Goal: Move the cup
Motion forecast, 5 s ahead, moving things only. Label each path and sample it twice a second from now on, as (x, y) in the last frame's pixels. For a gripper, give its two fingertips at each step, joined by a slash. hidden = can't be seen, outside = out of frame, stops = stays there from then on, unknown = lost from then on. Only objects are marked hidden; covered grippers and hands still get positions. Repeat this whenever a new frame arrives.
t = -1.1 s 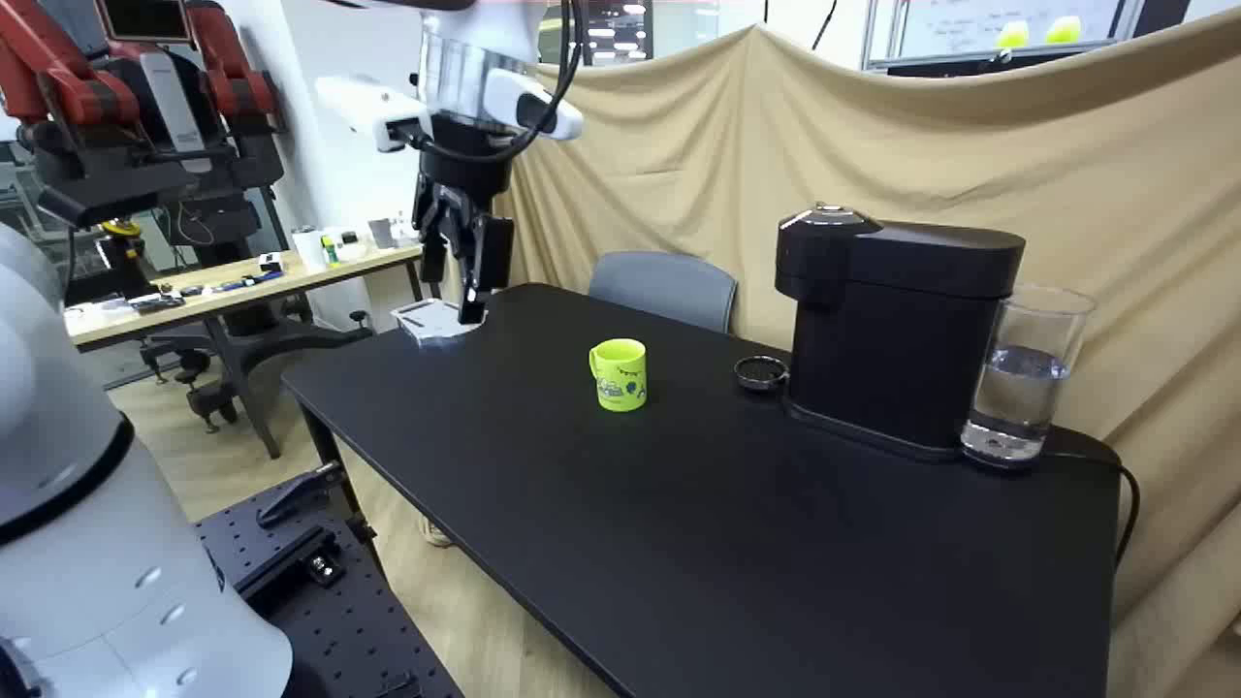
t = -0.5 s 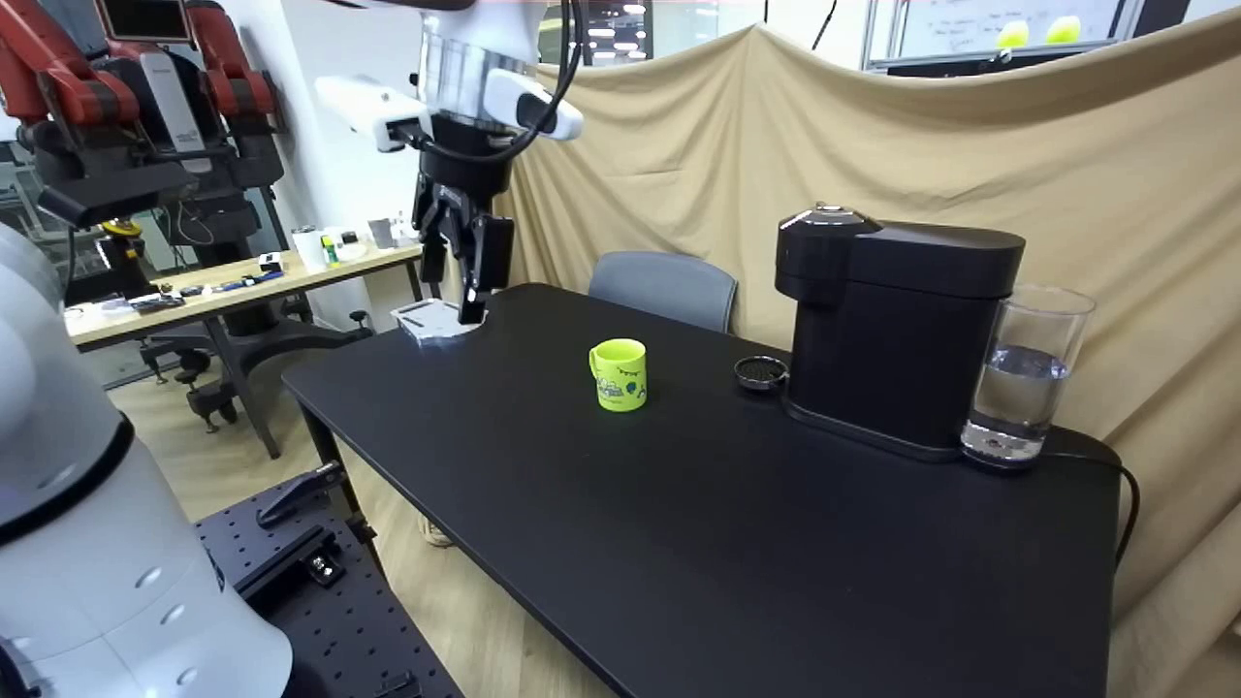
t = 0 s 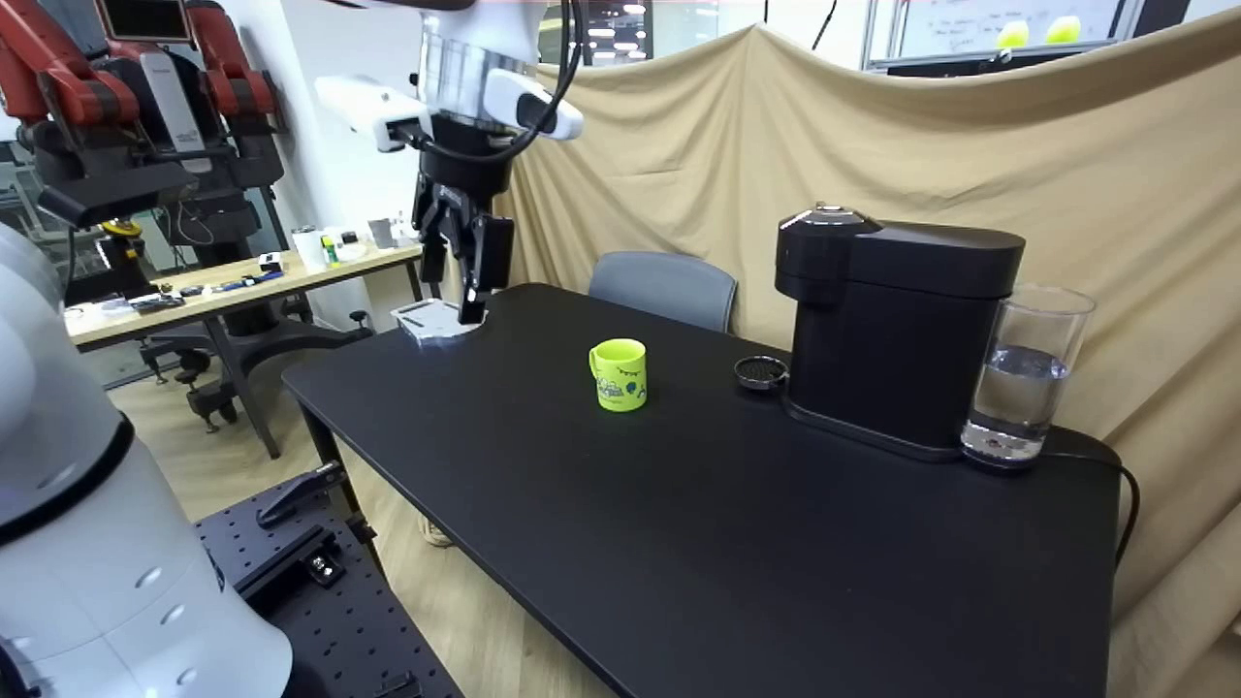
gripper: (472, 320)/(436, 282) (536, 304)/(490, 283) (574, 319)/(529, 303) (582, 313)/(537, 299) (631, 307)/(587, 296) (648, 328)/(608, 314) (658, 341)/(617, 329) (658, 364)/(618, 352) (655, 369)/(634, 362) (645, 367)/(641, 366) (636, 368)/(631, 366)

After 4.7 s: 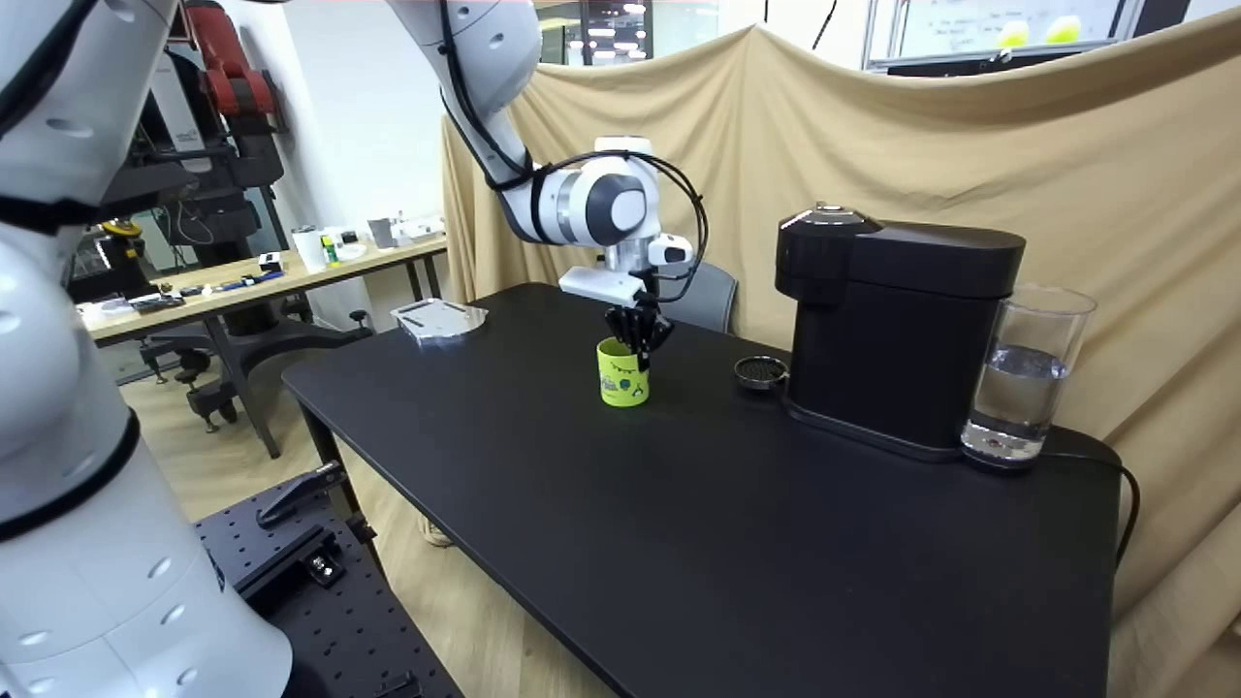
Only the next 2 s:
lime green mug: (622, 372) (605, 371) (574, 386) (551, 403) (544, 410)
gripper: (644, 367)/(640, 366) (629, 365)/(624, 363) (604, 370)/(599, 369) (578, 395)/(573, 394) (571, 401)/(563, 400)

